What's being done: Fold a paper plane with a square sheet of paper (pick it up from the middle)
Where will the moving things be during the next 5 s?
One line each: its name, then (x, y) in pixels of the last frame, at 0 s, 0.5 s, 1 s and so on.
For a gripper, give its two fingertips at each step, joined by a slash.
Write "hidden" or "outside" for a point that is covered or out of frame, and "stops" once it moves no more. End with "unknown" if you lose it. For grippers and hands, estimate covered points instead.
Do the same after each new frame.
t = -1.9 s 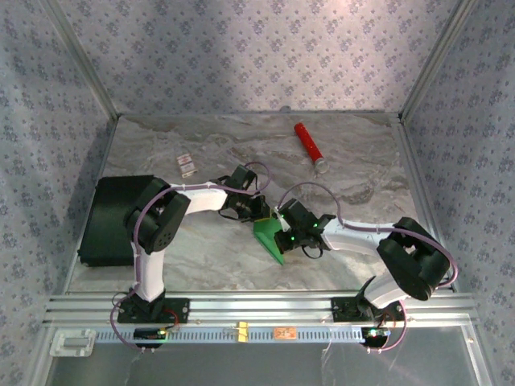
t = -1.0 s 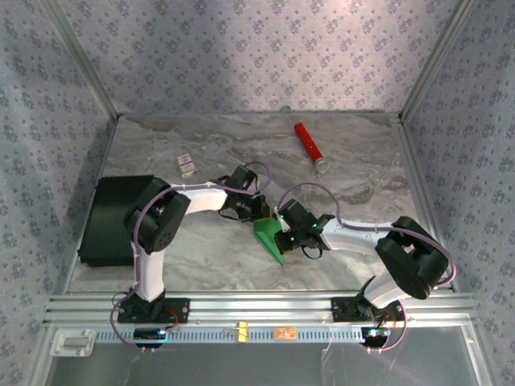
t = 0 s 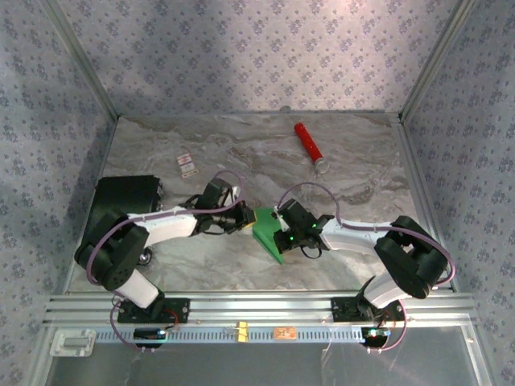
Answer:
robot's left gripper: (256, 220)/(256, 220) (267, 232)/(267, 232) (270, 238)/(270, 238) (267, 242)/(267, 242) stops
robot's right gripper: (278, 241)/(278, 241) (278, 241)/(278, 241) (278, 241)/(278, 241) (278, 241)/(278, 241) (274, 240)/(280, 238) (272, 244)/(275, 243) (266, 254)/(268, 254) (270, 258)/(272, 258) (280, 266)/(282, 266) (274, 252)/(276, 252) (274, 254)/(274, 254)

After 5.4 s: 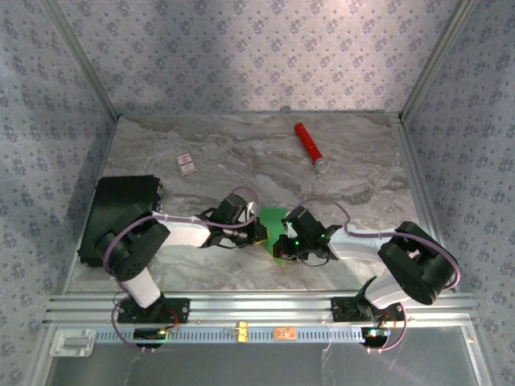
robot's left gripper: (269, 238)/(269, 238) (267, 243)/(267, 243) (257, 231)/(257, 231) (252, 224)/(252, 224) (267, 236)/(268, 236) (267, 236)/(267, 236) (267, 235)/(267, 235) (265, 234)/(265, 234) (265, 234)/(265, 234) (265, 234)/(265, 234) (266, 232)/(269, 230)
robot's right gripper: (274, 254)/(274, 254) (274, 254)/(275, 254) (275, 254)/(275, 254) (277, 252)/(277, 252) (278, 251)/(279, 251) (274, 246)/(275, 246) (272, 247)/(273, 247) (277, 250)/(278, 250) (266, 246)/(267, 246) (283, 262)/(285, 262) (292, 241)/(298, 242)

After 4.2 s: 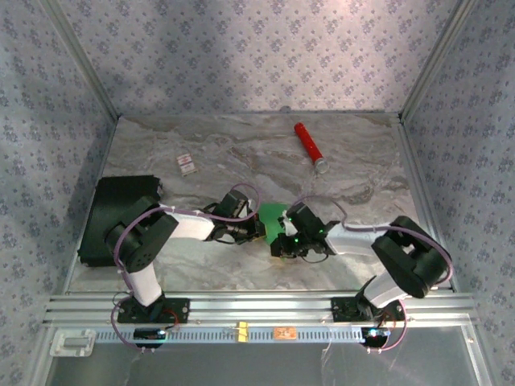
robot's left gripper: (265, 234)/(265, 234) (265, 233)/(265, 233) (257, 232)/(264, 228) (245, 225)/(253, 219) (254, 227)/(259, 222) (259, 223)/(262, 220) (262, 219)/(264, 216) (263, 215)/(265, 213) stops
robot's right gripper: (271, 253)/(273, 253) (291, 255)/(293, 255) (287, 236)/(296, 238) (280, 227)/(288, 229) (284, 225)/(291, 227) (287, 230)/(294, 231) (278, 238)/(287, 235) (275, 244)/(285, 237) (277, 242)/(284, 238) (279, 241)/(283, 239) (282, 240)/(285, 238)

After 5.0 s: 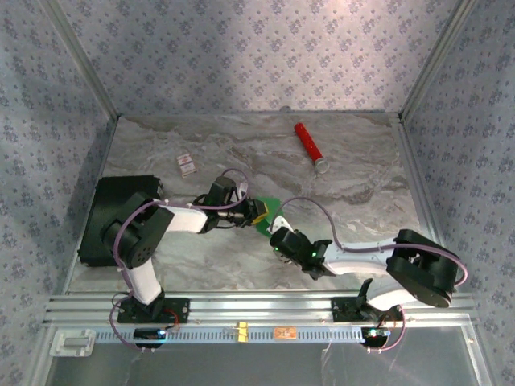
robot's left gripper: (265, 215)/(268, 212) (266, 214)/(268, 212) (267, 213)/(267, 213) (267, 213)/(268, 212) (267, 213)/(268, 212) (267, 213)/(268, 212) (267, 213)/(268, 212) (262, 217)/(269, 209) (258, 214)/(267, 205) (258, 213)/(265, 206) (254, 219)/(256, 218)

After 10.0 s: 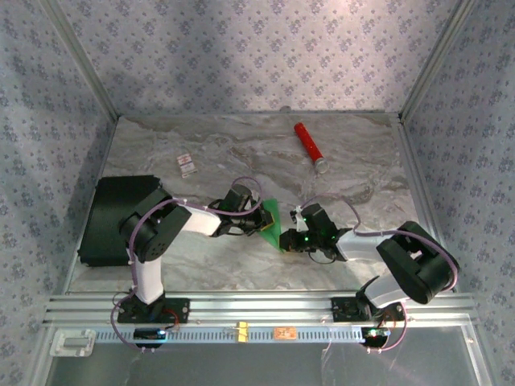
robot's right gripper: (279, 243)/(279, 243) (279, 245)/(280, 245) (280, 247)/(282, 248) (282, 249)/(284, 249) (283, 250)/(284, 250) (286, 254)/(288, 254) (276, 242)/(277, 242) (272, 243)/(272, 243) (274, 245)/(274, 245) (279, 251)/(280, 251) (284, 249)/(284, 249)

